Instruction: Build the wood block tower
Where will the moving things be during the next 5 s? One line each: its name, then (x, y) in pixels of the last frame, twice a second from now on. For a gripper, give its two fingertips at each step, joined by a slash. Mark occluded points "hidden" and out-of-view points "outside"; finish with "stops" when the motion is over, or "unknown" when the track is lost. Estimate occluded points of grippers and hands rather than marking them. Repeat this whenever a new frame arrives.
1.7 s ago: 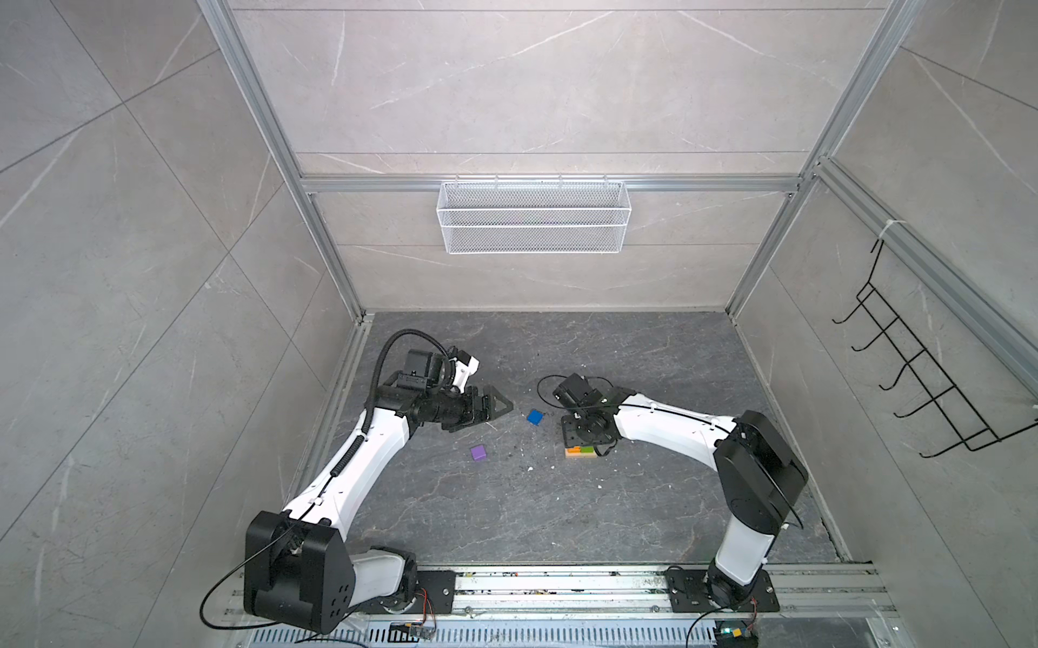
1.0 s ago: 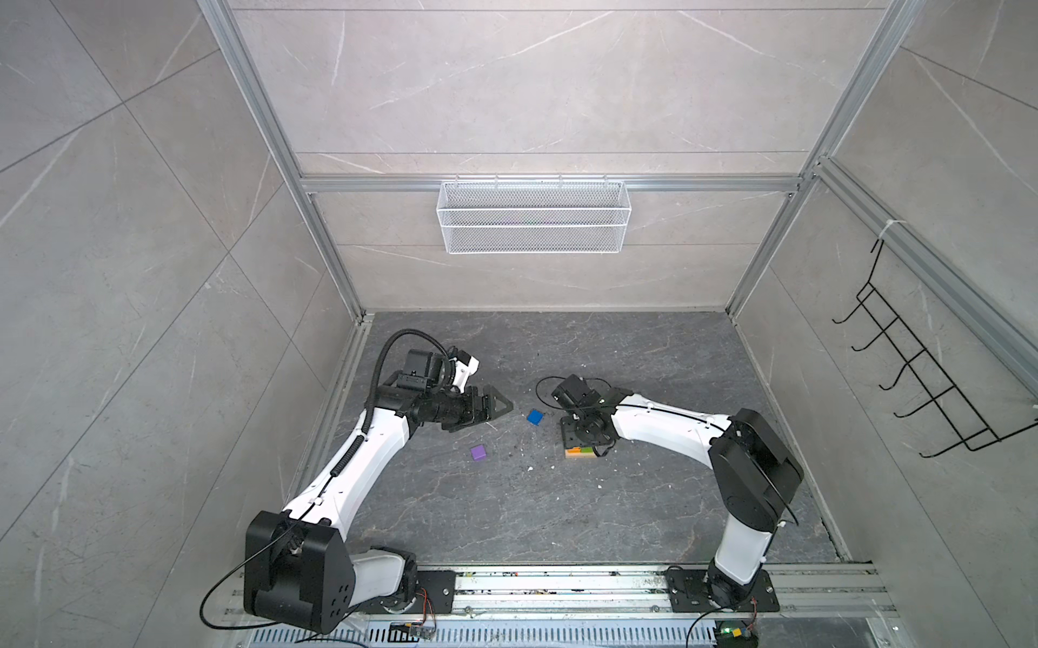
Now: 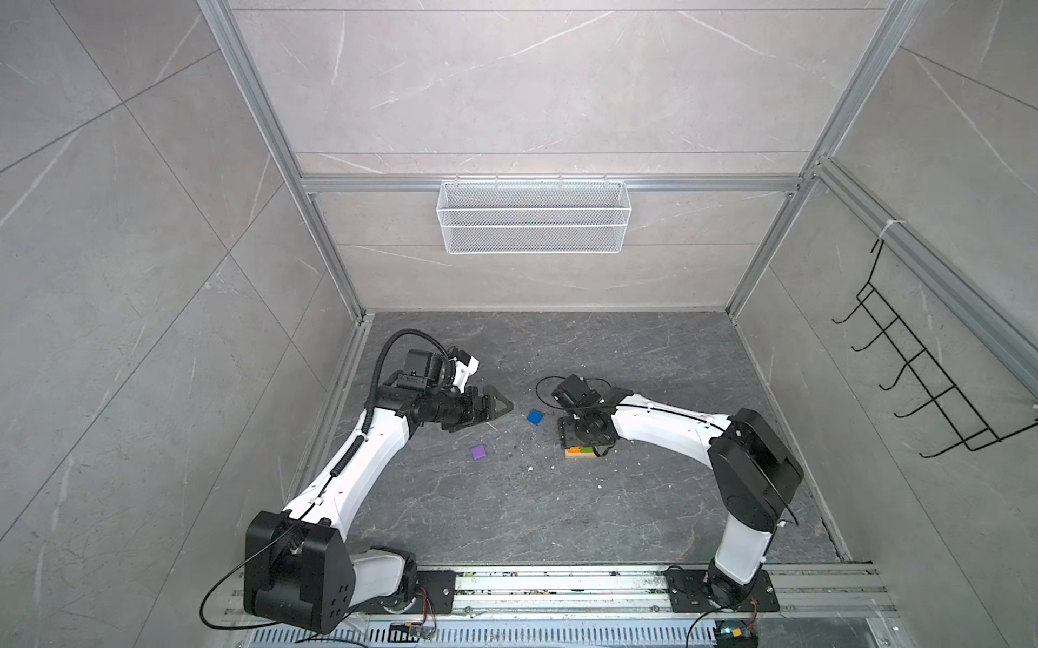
right gripper: (563, 444)/(599, 441) (561, 444)/(600, 441) (562, 439)/(601, 435) (575, 430)/(613, 430) (588, 431)/(625, 435) (600, 433)/(636, 439) (602, 427)/(638, 434) (605, 419)/(640, 426) (612, 415)/(646, 421) stops

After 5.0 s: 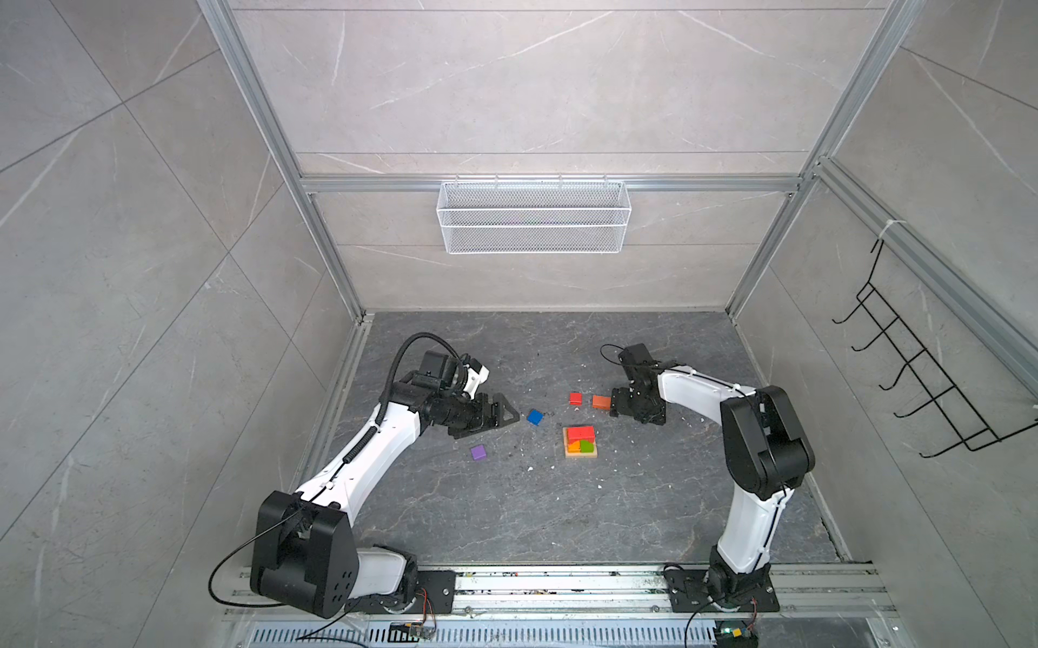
right gripper: (613, 413)/(647, 418) (604, 398)/(639, 404) (594, 397)/(629, 403) (590, 401)/(623, 405) (594, 402)/(620, 405) (595, 403)/(621, 407) (587, 414)/(614, 414) (580, 425)/(608, 423) (575, 434)/(603, 431) stops

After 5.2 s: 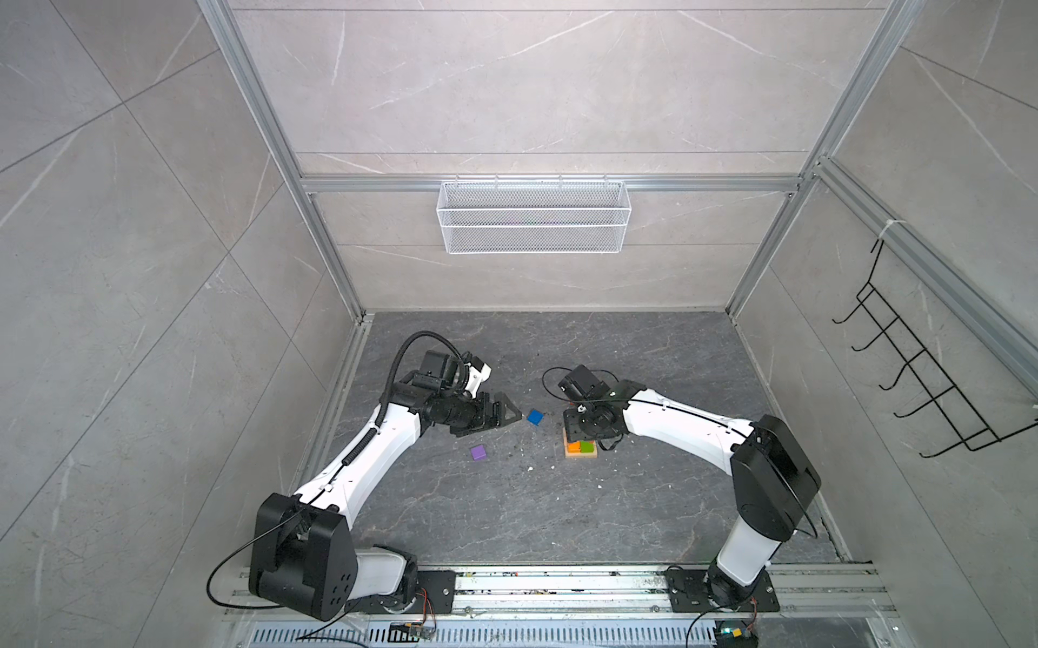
purple cube: (478, 452) (478, 452) (478, 452) (478, 452) (478, 452) hidden (478, 452) (486, 450) (495, 447) hidden (527, 462)
left gripper: (522, 418)/(511, 403) (522, 418)/(511, 403) (522, 418)/(511, 403) (511, 424)/(501, 409) (491, 435)/(484, 419) (487, 450)/(484, 433) (486, 453)/(483, 438) (490, 451)/(488, 439) (504, 453)/(503, 442) (526, 461)/(526, 449) (522, 452)/(522, 437)

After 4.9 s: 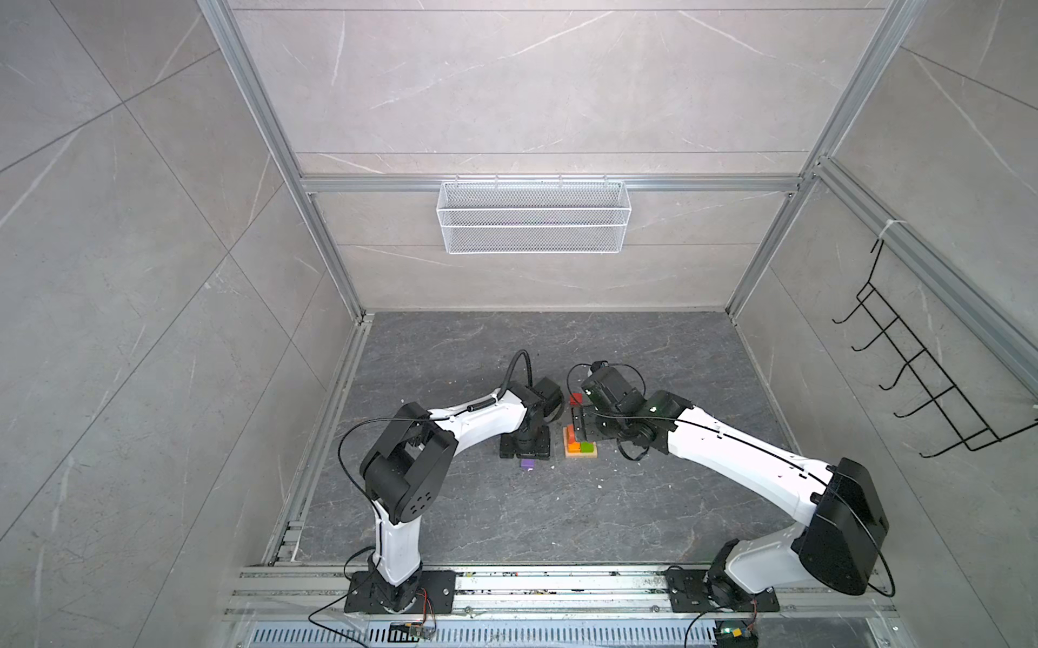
left gripper: (527, 458)/(527, 444) (509, 434)/(508, 420) (471, 417)/(465, 403) (467, 422)/(461, 406) (472, 421)/(464, 405) (473, 420)/(465, 404) (479, 418)/(469, 402) stops
right gripper: (579, 437)/(611, 436) (545, 450)/(576, 449) (519, 463)/(548, 461) (511, 468)/(544, 466) (512, 470)/(542, 468) (518, 467)/(536, 467) (524, 459)/(540, 457) (550, 437)/(566, 436) (564, 431)/(580, 429) (573, 429)/(589, 428) (573, 429)/(589, 428)

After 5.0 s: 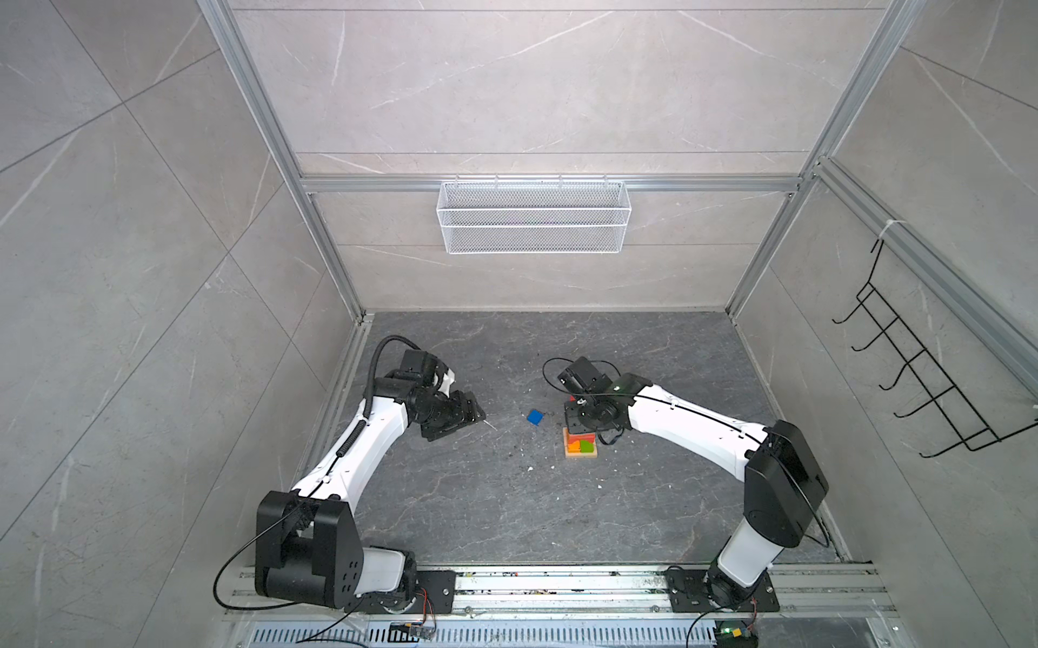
left gripper: (485, 418)/(474, 403) (487, 416)/(475, 402) (487, 416)/(475, 402) (487, 416)/(475, 402) (487, 416)/(475, 402) (487, 416)/(475, 402) (487, 416)/(475, 402) (487, 416)/(475, 402) (500, 417)/(491, 402) (526, 412)/(522, 396) (540, 417)/(543, 401)
right gripper: (573, 429)/(589, 428) (573, 431)/(589, 429) (573, 433)/(589, 431) (573, 434)/(589, 433) (573, 434)/(589, 433) (572, 434)/(589, 432) (569, 433)/(592, 431) (567, 431)/(594, 430) (569, 427)/(600, 426) (585, 433)/(614, 432) (595, 438)/(623, 438)

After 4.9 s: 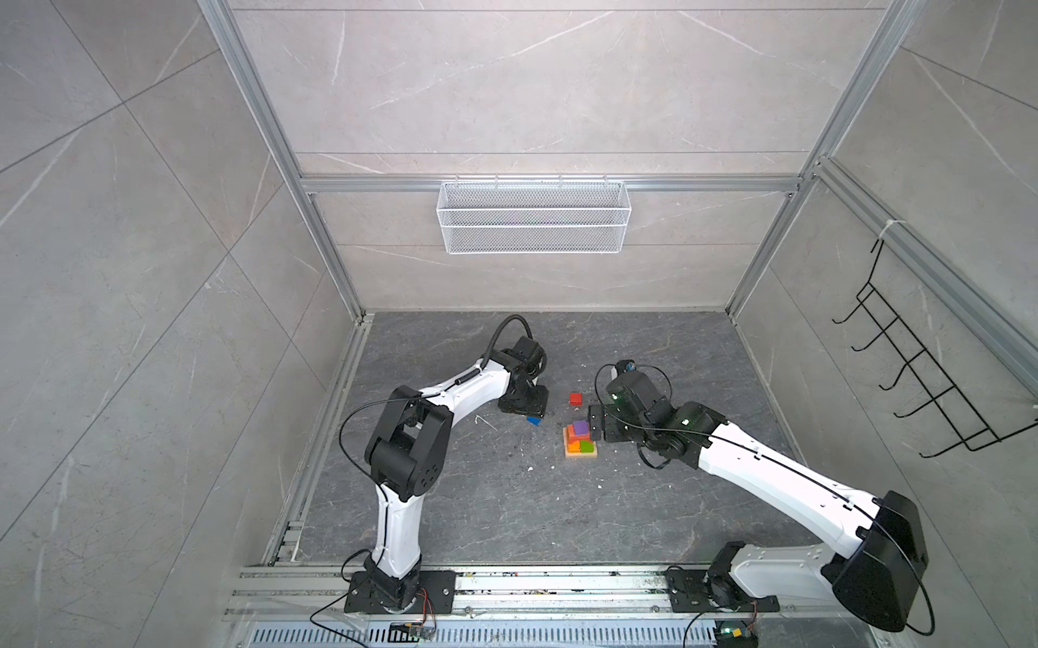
blue cube: (534, 416) hidden hidden hidden (522, 455) hidden (522, 455) (522, 455) hidden hidden hidden
left gripper: (540, 416)/(543, 400) (539, 418)/(543, 404) (539, 421)/(543, 407) (533, 432)/(537, 420) (526, 453)/(528, 441) (522, 463)/(523, 449) (508, 448)/(509, 432) (485, 423)/(483, 407) (474, 413)/(470, 397) stops
right gripper: (595, 437)/(623, 437) (595, 438)/(623, 438) (595, 439)/(623, 439) (594, 441)/(622, 441) (590, 443)/(618, 443) (573, 448)/(600, 448) (552, 455)/(578, 455) (532, 463)/(558, 461) (521, 466)/(547, 463) (515, 465)/(541, 463) (510, 464)/(536, 463)

